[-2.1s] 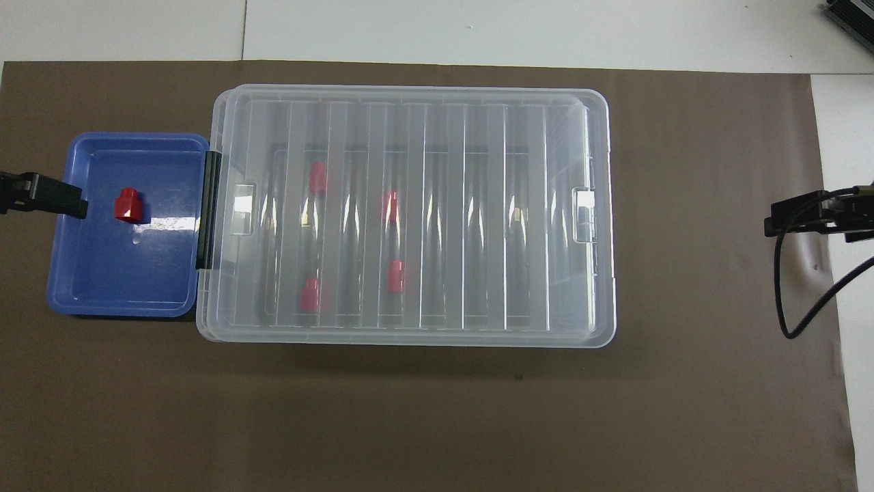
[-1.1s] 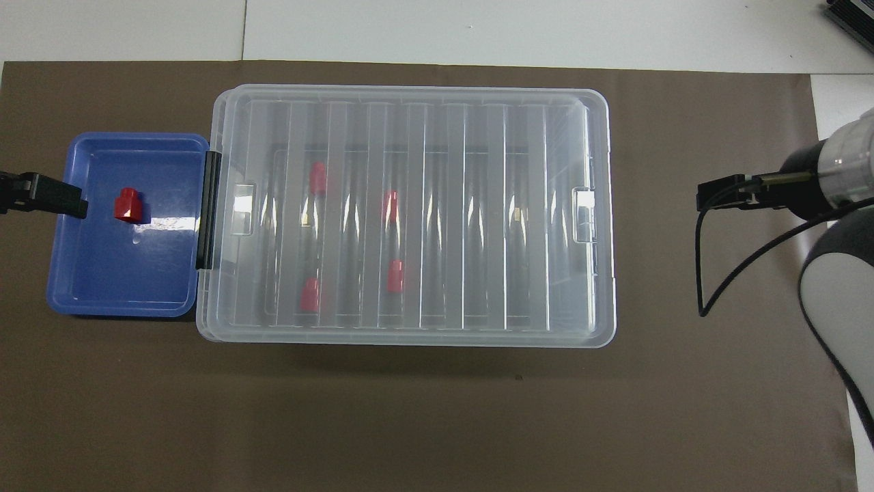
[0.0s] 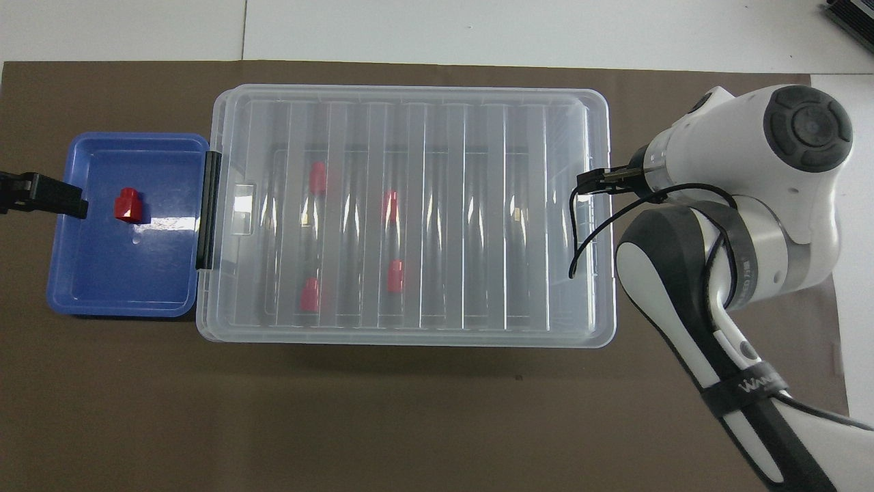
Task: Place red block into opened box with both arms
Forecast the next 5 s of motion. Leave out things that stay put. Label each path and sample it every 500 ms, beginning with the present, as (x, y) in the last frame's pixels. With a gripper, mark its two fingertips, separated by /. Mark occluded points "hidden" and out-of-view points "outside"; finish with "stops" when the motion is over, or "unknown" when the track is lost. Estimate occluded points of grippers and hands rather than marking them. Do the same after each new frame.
clear plastic lid: (411, 215) (411, 215) (423, 215) (455, 215) (487, 215) (516, 216) (540, 217) (555, 217) stops
red block: (128, 206) (128, 206) (128, 206) (128, 206) (128, 206) (128, 206) (128, 206) (127, 206) (104, 200) (130, 193) (200, 190)
robot's left gripper: (77, 208)/(3, 204) (77, 208)/(3, 204) (76, 198)/(3, 196) (71, 189)/(4, 192) (120, 203)/(64, 207) (148, 201)/(98, 205) (140, 204)/(94, 209) (129, 205)/(111, 207) (114, 197)/(95, 201) (116, 184)/(94, 189) (214, 186)/(192, 193)
robot's right gripper: (646, 182)/(589, 187) (640, 184)/(585, 189) (661, 182)/(606, 186) (693, 185)/(636, 187) (727, 188)/(668, 189) (759, 190)/(698, 192) (786, 191)/(724, 193) (803, 192)/(739, 195) (819, 191)/(751, 193) (867, 207)/(790, 203) (871, 226)/(794, 217)

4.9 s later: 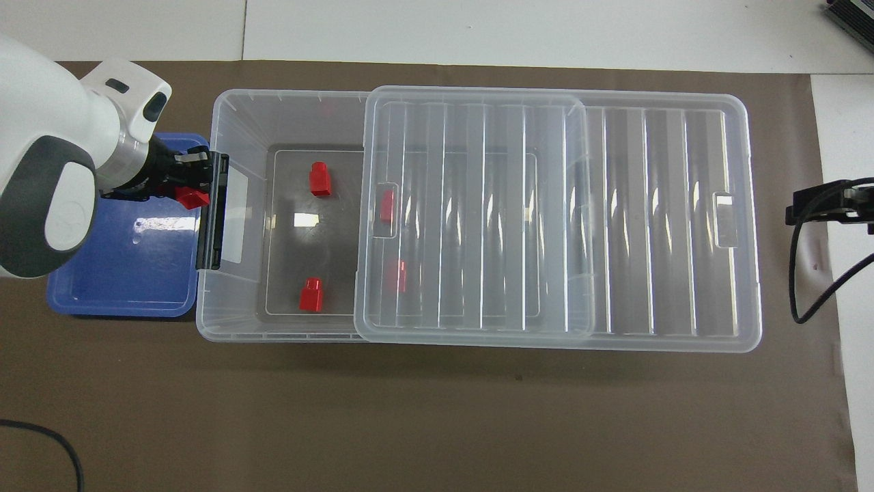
red block: (191, 191) (237, 184) (267, 196) (291, 208) (308, 215) stops
robot's left gripper: (202, 185)/(179, 191) (246, 175)/(225, 183) (276, 189)/(256, 196) (301, 200)/(283, 206) (313, 210)/(296, 215) (317, 219)/(300, 224) (328, 217)/(286, 228) (320, 205)/(272, 224) (294, 198)/(243, 224) (188, 171)/(120, 192) (66, 186)/outside
robot's right gripper: (870, 225)/(793, 216) (872, 226)/(794, 217) (871, 226)/(794, 217) (871, 227)/(793, 218) (871, 227)/(793, 218) (871, 227)/(793, 218) (861, 227)/(786, 217) (861, 227)/(786, 217) (861, 227)/(786, 217) (858, 228)/(784, 218) (824, 221)/(809, 221)

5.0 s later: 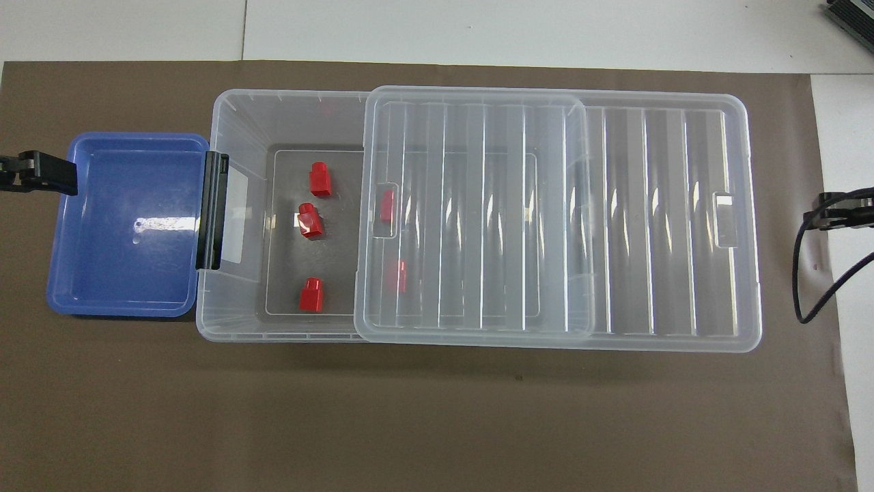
clear plastic lid: (559, 217) (559, 217) (557, 217) (531, 216) (484, 216) (443, 215) (426, 215) (407, 215) stops
robot's left gripper: (67, 185)/outside (37, 208)/outside (36, 214)/outside (23, 214)/outside (22, 214)/outside (31, 213)/outside (24, 223)/outside (47, 221)/outside (83, 222)/(6, 229) stops
robot's right gripper: (824, 222)/(807, 221) (802, 201)/(801, 202) (763, 191)/(762, 192) (727, 184)/(726, 184) (678, 182)/(678, 183) (641, 181)/(640, 181) (625, 183)/(625, 183) (609, 186)/(609, 186) (624, 183)/(609, 183) (751, 178)/(688, 178) (844, 219)/(769, 214)

